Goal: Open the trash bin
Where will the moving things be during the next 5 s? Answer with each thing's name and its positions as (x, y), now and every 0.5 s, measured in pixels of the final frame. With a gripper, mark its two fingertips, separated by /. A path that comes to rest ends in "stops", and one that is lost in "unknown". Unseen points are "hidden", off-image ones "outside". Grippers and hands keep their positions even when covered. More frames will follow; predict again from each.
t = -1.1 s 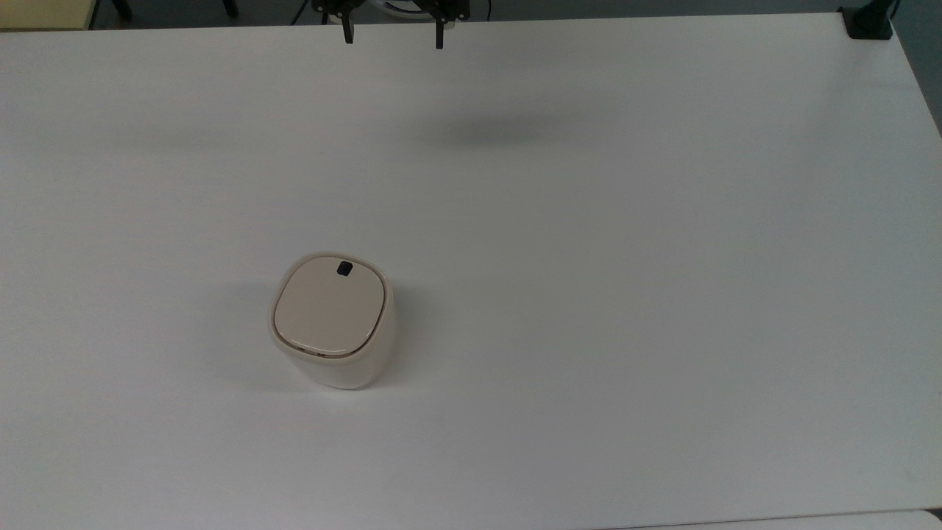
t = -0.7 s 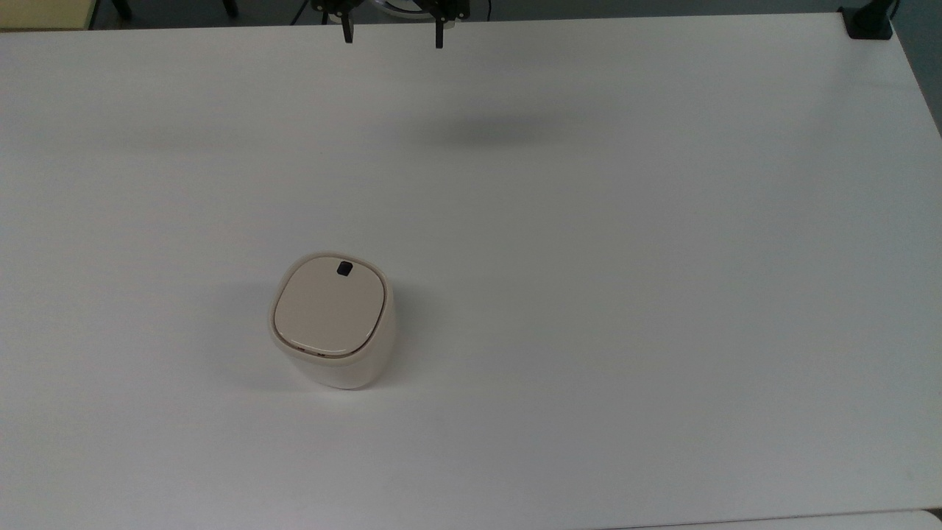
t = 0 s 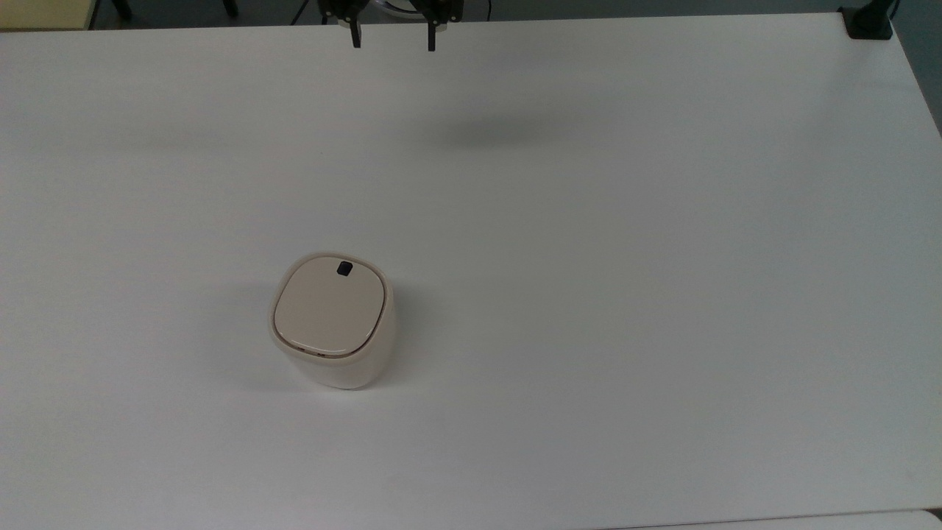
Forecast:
beige trash bin lid: (330, 305) (330, 305) (330, 305) (330, 305) (330, 305) (330, 305) (326, 309) (308, 322) stops
gripper: (362, 46)/(429, 48) (395, 56)/(396, 56) (364, 103)/(365, 103) (330, 205)/(331, 205) (333, 279)/(333, 279) (335, 288)/(336, 288) (335, 288)/(336, 288) (369, 211)/(370, 211) (372, 115)/(373, 115) (360, 46)/(382, 48) (330, 38)/(405, 44)

